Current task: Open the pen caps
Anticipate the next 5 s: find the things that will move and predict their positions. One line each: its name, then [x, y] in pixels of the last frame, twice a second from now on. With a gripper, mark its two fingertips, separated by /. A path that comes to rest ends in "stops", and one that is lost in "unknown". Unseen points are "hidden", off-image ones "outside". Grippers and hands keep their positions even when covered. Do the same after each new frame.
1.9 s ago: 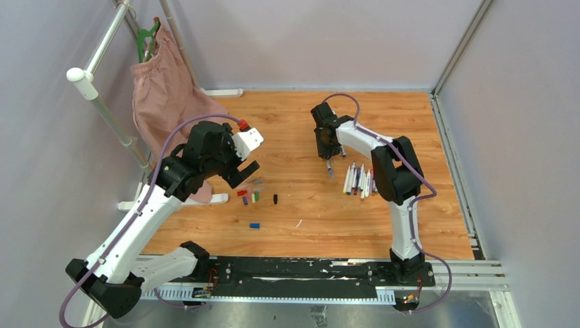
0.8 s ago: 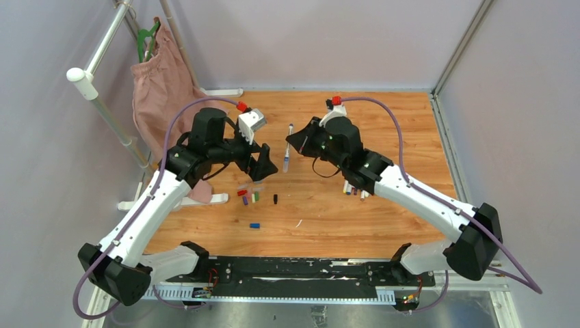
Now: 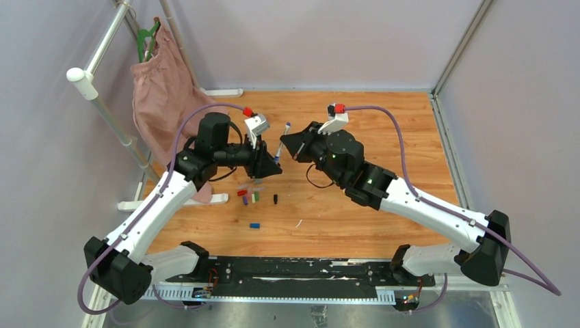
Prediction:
white pen with blue tip: [282, 145] [277, 165] [272, 186] [268, 194] [276, 201] [283, 205] [281, 204] [278, 204] [280, 209] [281, 215] [281, 214]
robot's left gripper: [280, 166]/[282, 170] [266, 169]/[267, 172] [252, 188]/[252, 191] [249, 191]/[249, 194] [251, 192]/[250, 199] [252, 189]/[249, 207] [254, 198]/[251, 213] [255, 198]/[255, 203] [257, 206]/[256, 210] [259, 212]/[258, 216] [256, 208]/[255, 214]
robot's right gripper: [283, 137]/[283, 137] [291, 142]/[302, 143] [278, 176]/[285, 178] [261, 198]/[266, 200] [269, 205]/[269, 206] [282, 213]/[282, 213] [274, 208]/[274, 209] [272, 207]/[272, 207] [266, 199]/[271, 203] [280, 223]/[285, 223] [277, 226]/[278, 226]

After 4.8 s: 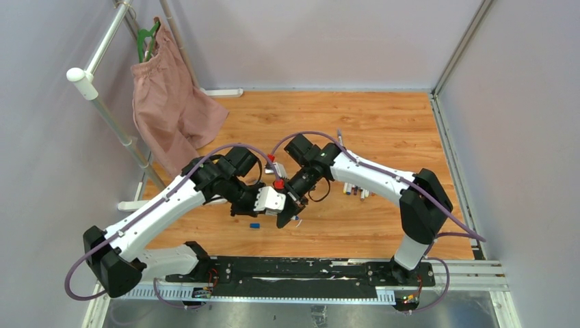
robot's left gripper: [259, 212]/[258, 216] [256, 200]/[254, 211] [259, 203]/[255, 219] [260, 209]/[259, 211] [262, 211]/[261, 213] [267, 204]/[265, 219] [266, 203]/[264, 217] [267, 206]/[267, 213] [265, 208]/[264, 211] [263, 208]/[263, 211] [248, 193]/[247, 196]
robot's right gripper: [279, 225]/[279, 225] [273, 222]/[274, 222] [270, 220]/[271, 220] [270, 220]/[273, 222] [271, 219]/[274, 220] [275, 222]/[275, 222] [275, 219]/[275, 219] [274, 218]/[274, 218] [268, 215]/[270, 216] [261, 218]/[261, 218] [254, 205]/[254, 205]

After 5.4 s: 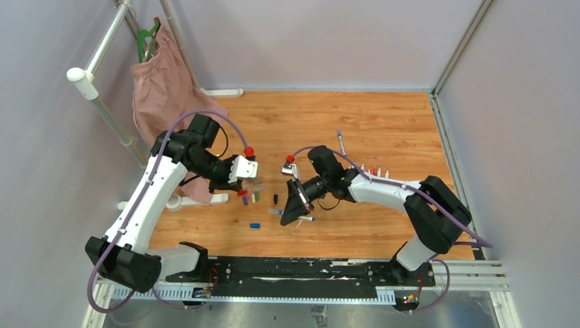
white pen with blue tip: [292, 215] [283, 207] [274, 200] [285, 206] [297, 213] [287, 205] [281, 202] [282, 202] [282, 201] [281, 200] [277, 197]
robot's left gripper: [241, 190]/[241, 190] [262, 192]/[257, 213] [260, 198]/[260, 201] [252, 182]/[251, 186] [244, 192]/[244, 193] [266, 185]/[259, 209] [268, 198]/[267, 201] [269, 199]/[268, 203] [270, 198]/[269, 206] [269, 199]/[268, 205] [266, 199]/[265, 203]
robot's right gripper: [281, 223]/[282, 223] [261, 209]/[261, 209] [257, 208]/[258, 208] [252, 189]/[252, 190] [290, 222]/[291, 222] [269, 211]/[269, 211] [266, 209]/[267, 209] [267, 206]/[269, 206] [270, 207]/[270, 207] [268, 205]/[268, 205] [266, 203]/[266, 203]

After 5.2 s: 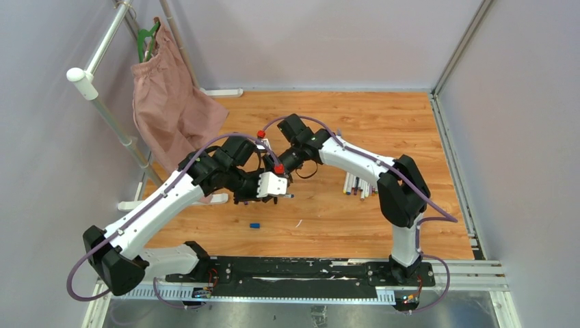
white pen with blue tip: [275, 196] [287, 203] [284, 205] [279, 206] [278, 203] [277, 200] hidden hidden [282, 184] [297, 192] [295, 196]
translucent blue-grey pen cap: hidden [269, 198] hidden hidden hidden hidden hidden hidden hidden [283, 189] hidden
robot's left gripper: [263, 197]/[262, 201] [222, 183]/[222, 186] [259, 193]/[253, 208] [269, 195]/[265, 208] [266, 198]/[265, 202] [265, 197]/[264, 200] [257, 191]/[256, 194] [253, 178]/[252, 181] [234, 179]/[234, 180] [238, 183]/[238, 183] [265, 176]/[262, 193]
robot's right gripper: [262, 200]/[262, 200] [280, 209]/[280, 209] [275, 216]/[276, 216] [267, 210]/[268, 210] [266, 206]/[267, 206] [264, 205]/[267, 207] [257, 198]/[257, 198] [253, 185]/[254, 185] [299, 206]/[299, 206] [296, 205]/[297, 206] [278, 204]/[279, 204]

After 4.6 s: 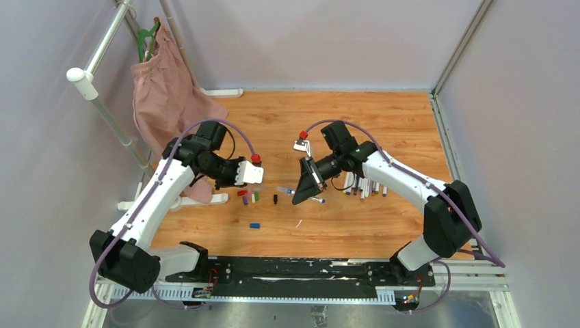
white pen with blue tip: [301, 195] [293, 197] [285, 198] [291, 202] [291, 200] [288, 200] [287, 199] [286, 196] [283, 195] [281, 195] [308, 198]
robot's left gripper: [245, 183]/[244, 187] [267, 179]/[264, 190] [271, 185]/[268, 195] [264, 189]/[259, 205] [269, 196]/[266, 204] [272, 198]/[270, 205] [274, 198]/[273, 202] [278, 193]/[276, 201] [273, 195]/[273, 198] [262, 189]/[261, 192] [248, 175]/[247, 179]
robot's right gripper: [293, 203]/[293, 203] [276, 204]/[276, 204] [273, 206]/[273, 206] [281, 208]/[282, 208] [280, 207]/[280, 207] [278, 207]/[278, 207] [276, 205]/[277, 206] [277, 203]/[277, 202] [270, 203]/[273, 203] [266, 201]/[267, 201] [299, 225]/[299, 225]

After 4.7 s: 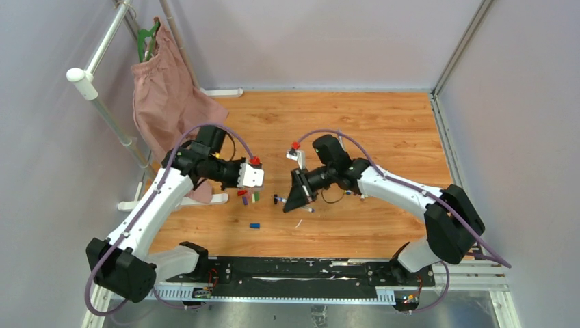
white pen with blue tip: [295, 204] [321, 193] [346, 183] [342, 182] [340, 184] stops
white pen with purple end: [342, 143] [342, 143] [342, 143] hidden hidden hidden [342, 143] [340, 143] [338, 144] [335, 149] [321, 155]
robot's left gripper: [253, 181]/[253, 184] [247, 175]/[247, 178] [261, 180]/[261, 183] [261, 185]/[261, 196] [260, 160]/[264, 187] [253, 151]/[261, 178] [246, 150]/[258, 177] [246, 150]/[257, 177] [247, 151]/[258, 178] [250, 153]/[260, 180] [255, 161]/[260, 189]
robot's right gripper: [285, 211]/[285, 211] [302, 215]/[303, 215] [337, 184]/[338, 184] [337, 177]/[338, 177] [336, 179]/[342, 180] [339, 176]/[344, 176] [338, 135]/[350, 136] [340, 145]/[344, 145] [336, 145]/[336, 145] [334, 151]/[337, 151] [322, 159]/[323, 159]

